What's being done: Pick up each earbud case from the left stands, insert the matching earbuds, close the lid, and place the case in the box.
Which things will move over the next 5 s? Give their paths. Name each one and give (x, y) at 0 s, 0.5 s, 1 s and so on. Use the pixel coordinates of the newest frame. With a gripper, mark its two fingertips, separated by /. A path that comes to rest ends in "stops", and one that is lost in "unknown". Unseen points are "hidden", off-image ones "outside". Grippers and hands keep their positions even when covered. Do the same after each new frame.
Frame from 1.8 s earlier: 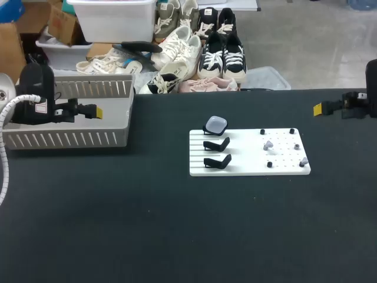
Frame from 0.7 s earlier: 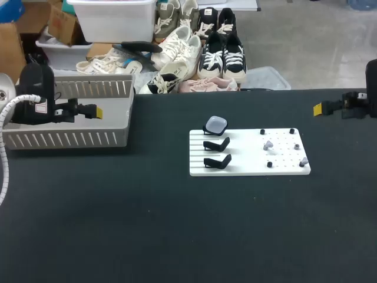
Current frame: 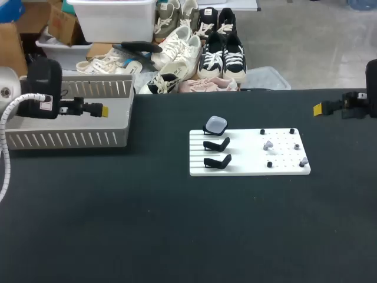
robot's left gripper: (79, 112)/(106, 113) (109, 87)/(130, 102) (138, 82)/(148, 105) (168, 93)/(172, 115) (188, 103)/(189, 122) (194, 115)/(193, 131) (202, 114)/(201, 130) (206, 118)/(205, 131) (211, 119)/(210, 129) (214, 119)/(213, 129) (214, 120)/(214, 130)

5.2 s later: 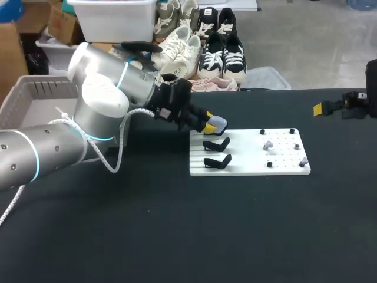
lavender earbud case: (216, 125) (213, 116) (206, 103) (206, 115) (204, 121) (203, 121) (218, 128) (233, 130) stops
robot's left gripper: (214, 121)/(214, 129) (211, 116)/(210, 121) (205, 101)/(203, 108) (205, 114)/(203, 122) (202, 120)/(201, 128) (201, 120)/(201, 128) (216, 126)/(217, 135) (231, 129)/(232, 137) (236, 129)/(235, 138) (233, 129)/(233, 138) (232, 128)/(232, 136)
robot's right gripper: (316, 112)/(342, 114) (316, 112)/(342, 114) (316, 112)/(342, 114) (316, 112)/(342, 114) (316, 112)/(342, 114) (316, 112)/(342, 114) (316, 112)/(342, 114) (310, 109)/(335, 107) (292, 118)/(316, 108) (275, 133)/(299, 120) (264, 140)/(289, 127)

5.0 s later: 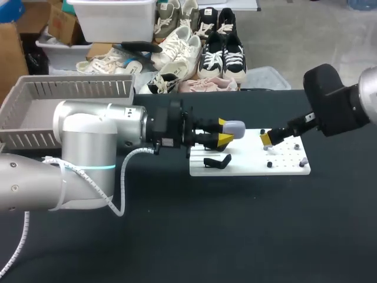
robot's right gripper: (264, 140)/(289, 127) (253, 141)/(278, 128) (243, 142)/(269, 127) (238, 139)/(265, 125) (238, 134)/(265, 121) (238, 135)/(266, 122) (237, 131)/(265, 119) (247, 118)/(275, 102) (282, 134)/(315, 119) (291, 157)/(326, 141) (291, 162)/(322, 150)

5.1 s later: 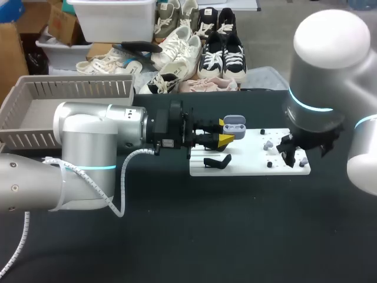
lavender earbud: (304, 162) (304, 162) (304, 162) (304, 162) (304, 162) (304, 162) (304, 161) (303, 159) (297, 155) (282, 146) (263, 135)
robot's right gripper: (293, 163)/(320, 152) (298, 164)/(315, 157) (300, 164)/(314, 159) (301, 163)/(312, 159) (301, 164)/(312, 161) (304, 164)/(309, 163) (303, 164)/(309, 162) (302, 162)/(308, 160) (300, 166)/(305, 164) (282, 153)/(288, 151) (259, 135)/(265, 132)

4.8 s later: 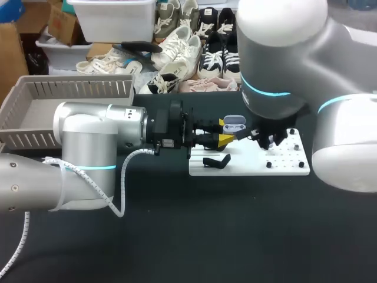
lavender earbud: (270, 140) (252, 127) (247, 123) (240, 117) (240, 115) (242, 115) (244, 117) (238, 119) (234, 123) stops
robot's right gripper: (269, 145)/(275, 142) (249, 126)/(256, 123) (248, 126)/(254, 123) (240, 115)/(247, 113) (245, 119)/(252, 119) (241, 116)/(248, 116) (243, 117)/(250, 118) (238, 117)/(243, 119) (234, 123)/(240, 125) stops

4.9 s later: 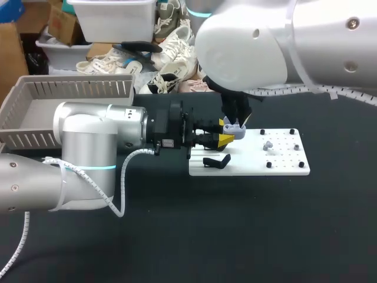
robot's right gripper: (237, 123)/(242, 125) (237, 123)/(242, 125) (236, 124)/(242, 126) (237, 125)/(242, 127) (237, 127)/(243, 129) (234, 118)/(247, 123) (254, 119)/(273, 125) (274, 129)/(291, 135) (268, 137)/(286, 144) (268, 135)/(284, 142) (265, 140)/(279, 146)

